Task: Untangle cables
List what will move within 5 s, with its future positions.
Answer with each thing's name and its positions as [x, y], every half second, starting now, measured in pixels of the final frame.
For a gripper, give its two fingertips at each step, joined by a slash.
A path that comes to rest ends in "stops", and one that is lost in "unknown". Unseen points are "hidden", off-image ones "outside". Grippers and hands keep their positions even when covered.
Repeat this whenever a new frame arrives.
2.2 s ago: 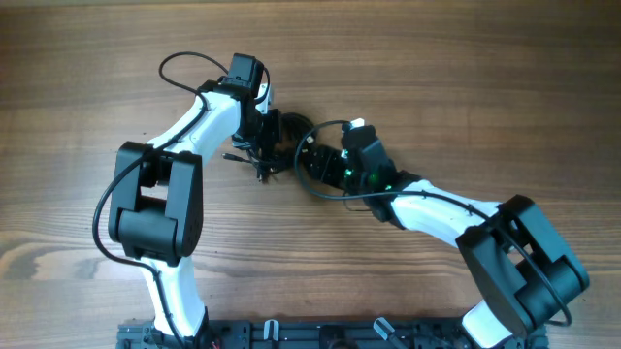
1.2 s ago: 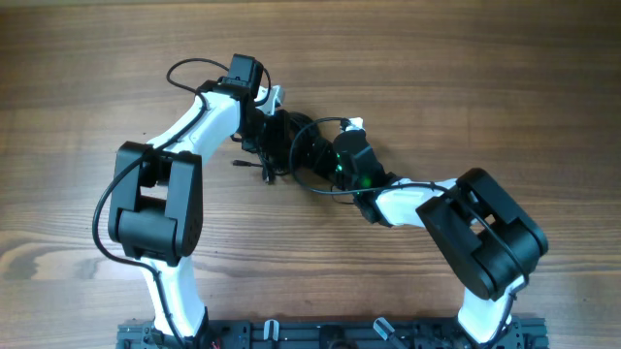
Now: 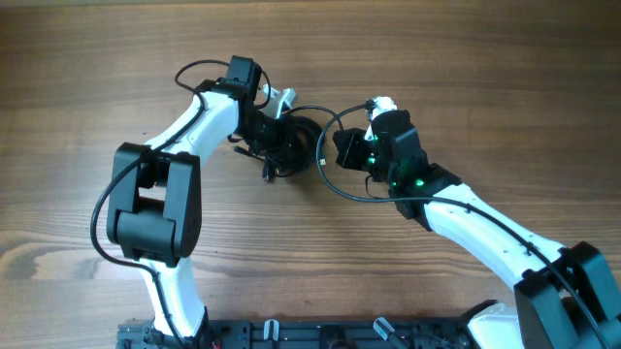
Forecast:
black cable bundle: [282, 145] [282, 145] [281, 145] [278, 144] [273, 144] [269, 143] [269, 143] [269, 143] [269, 143] [271, 143] [280, 144]
robot's left gripper: [305, 149]/[305, 149] [292, 144]/[294, 143] [276, 141]/[279, 141] [267, 140]/[269, 140] [259, 139]/[262, 139] [255, 139]/[259, 138] [254, 139]/[258, 138] [253, 139]/[257, 138] [253, 138]/[256, 138] [258, 139]/[261, 138] [285, 141]/[287, 141]
robot's right gripper: [337, 136]/[338, 137] [325, 137]/[326, 137] [313, 142]/[323, 145] [301, 151]/[316, 155] [291, 161]/[309, 168] [285, 167]/[302, 175] [288, 157]/[303, 165] [287, 151]/[295, 156] [292, 151]/[296, 153] [304, 151]/[308, 153] [312, 139]/[347, 153]

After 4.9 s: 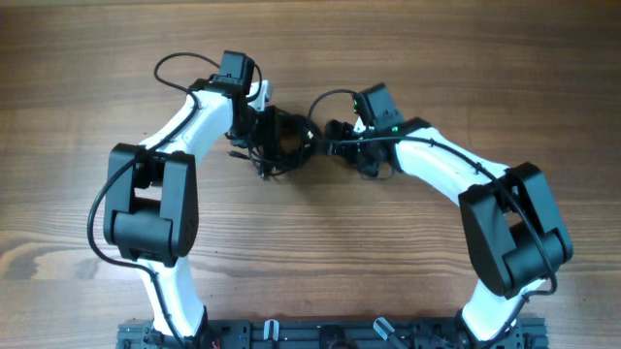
black cable bundle: [278, 143] [286, 144] [285, 144] [283, 144] [283, 144] [281, 142] [280, 143] [282, 175] stops
robot's left gripper: [278, 139]/[280, 139] [305, 144]/[306, 144] [291, 136]/[291, 136] [283, 134]/[283, 134] [283, 134]/[284, 134] [283, 134]/[284, 134] [285, 148]/[286, 148] [286, 189]/[287, 189] [281, 149]/[285, 149] [282, 149]/[287, 148] [281, 143]/[286, 143]
robot's right gripper: [315, 145]/[349, 161] [326, 146]/[339, 150] [324, 151]/[324, 151] [305, 161]/[306, 161] [301, 153]/[301, 153] [305, 126]/[307, 126] [318, 124]/[323, 125] [323, 160]/[334, 164] [309, 174]/[322, 176] [305, 176]/[319, 178] [307, 167]/[327, 171]

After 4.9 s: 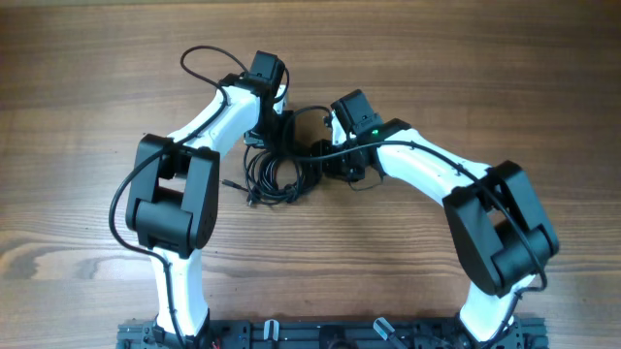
black cable bundle: [278, 176] [277, 175] [275, 185] [274, 185] [275, 184] [282, 182] [288, 180] [292, 178] [291, 178] [287, 176] [285, 172]
robot's left gripper: [282, 144]/[287, 144] [281, 143]/[286, 143] [280, 153]/[280, 153] [263, 129]/[267, 127] [238, 145]/[252, 138] [235, 146]/[252, 138] [234, 145]/[252, 137] [235, 143]/[254, 134] [242, 138]/[262, 130] [237, 136]/[258, 128] [235, 142]/[257, 135]
robot's right gripper: [306, 169]/[326, 173] [300, 173]/[320, 176] [302, 165]/[320, 167] [301, 164]/[316, 164] [295, 170]/[309, 168] [290, 169]/[301, 167] [330, 161]/[334, 161] [323, 145]/[340, 144] [304, 170]/[323, 166] [306, 167]/[320, 164] [306, 157]/[320, 155]

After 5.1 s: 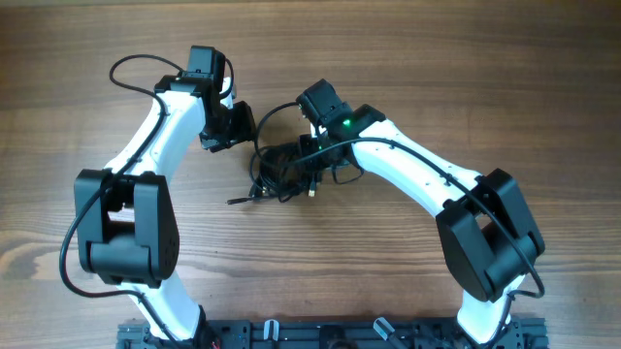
black cable bundle: [285, 172] [285, 172] [285, 171] [290, 167] [301, 162] [302, 160] [294, 158] stops
robot's left gripper: [235, 142]/[256, 135] [235, 142]/[256, 135] [235, 142]/[257, 135] [235, 142]/[256, 135] [235, 142]/[257, 135] [235, 142]/[257, 135] [235, 142]/[257, 135] [235, 142]/[256, 135] [230, 138]/[245, 131] [274, 149]/[274, 149] [274, 152]/[281, 148]
robot's right gripper: [304, 160]/[320, 158] [290, 176]/[306, 173] [295, 172]/[306, 170] [304, 162]/[304, 162] [320, 159]/[321, 159] [320, 159]/[320, 159] [294, 158]/[295, 158] [288, 155]/[289, 155] [301, 149]/[302, 149] [296, 151]/[297, 151] [290, 154]/[291, 154]

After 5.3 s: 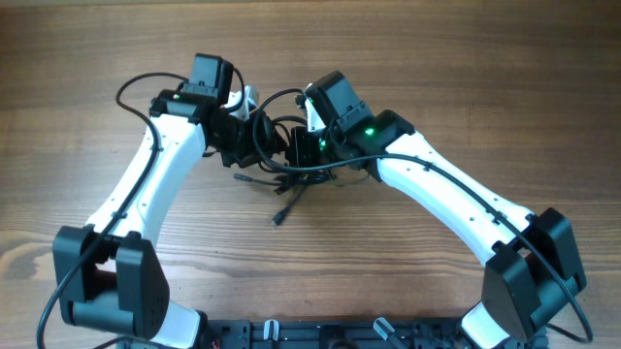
robot's left gripper: [273, 154]/[286, 147] [270, 159]/[270, 159] [262, 158]/[262, 158] [287, 153]/[291, 149] [292, 162]/[296, 156] [290, 166]/[297, 157] [293, 167]/[297, 159] [290, 164]/[293, 158] [287, 163]/[291, 155] [289, 163]/[294, 151] [292, 164]/[297, 152]
robot's right gripper: [288, 155]/[289, 155] [297, 147]/[297, 147] [298, 148]/[299, 148] [296, 147]/[296, 147] stops

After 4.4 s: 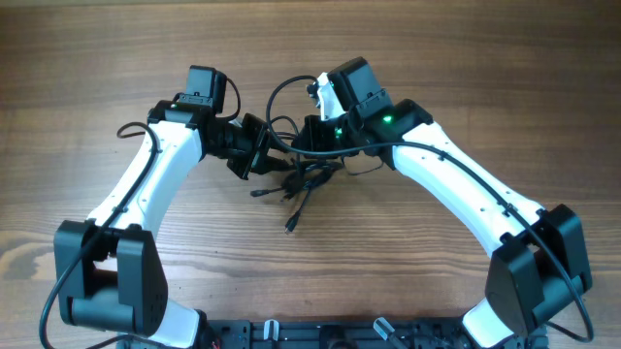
black cable bundle: [299, 165] [301, 161] [305, 160] [309, 160] [305, 158] [303, 156] [280, 139] [290, 165] [287, 157] [287, 146] [292, 146]
robot's left gripper: [288, 163]/[293, 151] [292, 165]/[297, 151] [296, 163]/[300, 153] [298, 161]/[301, 156] [297, 152]/[297, 151] [294, 148]/[294, 148] [278, 135]/[278, 135] [268, 125]/[268, 125] [268, 148]/[268, 148] [242, 181]/[242, 181] [273, 155]/[276, 150]
robot's right gripper: [294, 146]/[295, 146] [296, 144]/[296, 144] [296, 144]/[297, 144] [297, 144]/[297, 144] [297, 144]/[297, 144] [298, 142]/[298, 142] [298, 142]/[299, 142] [310, 163]/[310, 163] [300, 158]/[300, 158] [300, 145]/[301, 145] [303, 143]/[304, 143]

